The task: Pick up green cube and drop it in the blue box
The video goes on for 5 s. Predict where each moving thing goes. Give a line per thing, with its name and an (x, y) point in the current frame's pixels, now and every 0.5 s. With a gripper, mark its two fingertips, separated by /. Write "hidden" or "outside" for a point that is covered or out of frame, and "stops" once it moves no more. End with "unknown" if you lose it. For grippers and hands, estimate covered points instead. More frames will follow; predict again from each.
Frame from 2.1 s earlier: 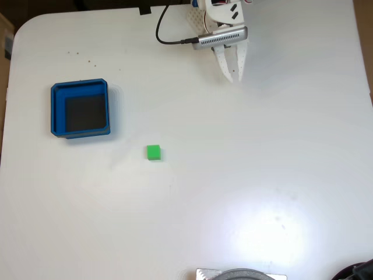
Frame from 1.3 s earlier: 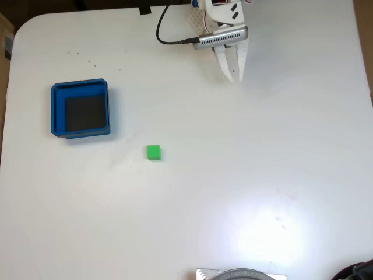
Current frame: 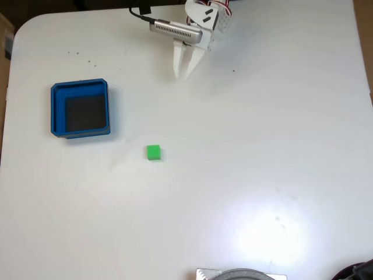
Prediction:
white robot gripper: (177, 79)/(185, 80) (176, 78)/(183, 79) (169, 83)/(176, 85) (159, 100)/(167, 103) (149, 127)/(157, 129) (147, 131)/(156, 134) (147, 133)/(157, 137) (146, 135)/(157, 139) (145, 134)/(157, 139) (144, 132)/(156, 140) (145, 130)/(156, 141)

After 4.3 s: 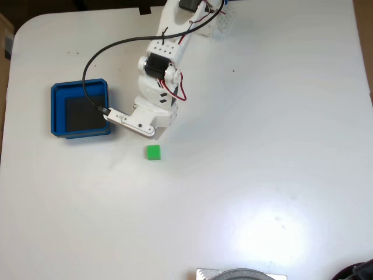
white robot gripper: (143, 133)/(157, 139) (145, 131)/(156, 140) (146, 128)/(155, 141) (148, 127)/(155, 142) (153, 127)/(159, 144) (156, 128)/(160, 147) (157, 134)/(158, 153) (157, 140)/(157, 160) (156, 145)/(156, 164) (156, 146)/(155, 166) (158, 142)/(158, 162)

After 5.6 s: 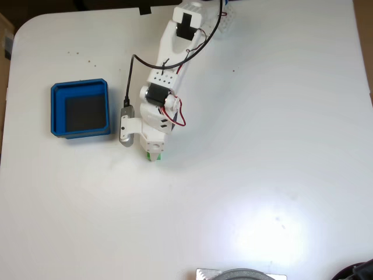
green cube: (154, 152) (154, 152) (154, 152) (153, 153) (153, 153) (140, 148) (140, 126) (127, 98) (111, 69) (86, 72) (83, 82)
white robot gripper: (154, 141)/(153, 161) (154, 142)/(153, 161) (154, 145)/(153, 161) (154, 149)/(154, 162) (154, 149)/(154, 162) (141, 143)/(139, 156) (140, 121)/(140, 134) (126, 93)/(129, 107) (108, 64)/(115, 78) (84, 66)/(89, 80) (81, 77)/(85, 90)

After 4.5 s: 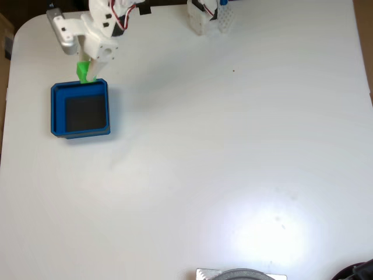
green cube: (86, 72) (83, 82) (79, 92) (76, 100) (76, 100) (77, 106) (80, 121) stops
white robot gripper: (84, 66)/(89, 80) (81, 77)/(85, 90) (78, 87)/(81, 100) (75, 96)/(78, 108) (75, 96)/(78, 108) (75, 94)/(77, 108) (72, 91)/(76, 107) (66, 79)/(70, 94) (53, 55)/(58, 68) (60, 33)/(65, 44) (93, 18)/(99, 27)

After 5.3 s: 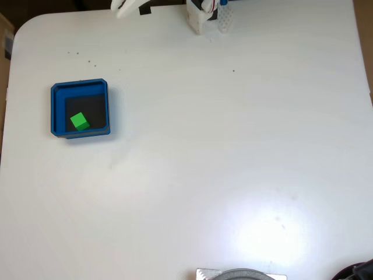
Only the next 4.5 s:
white robot gripper: (112, 10)/(118, 18) (136, 20)/(139, 24) (146, 36)/(150, 39) (150, 53)/(155, 57) (164, 72)/(170, 74) (207, 81)/(214, 82) (233, 81)/(240, 80) (240, 80)/(247, 79) stops

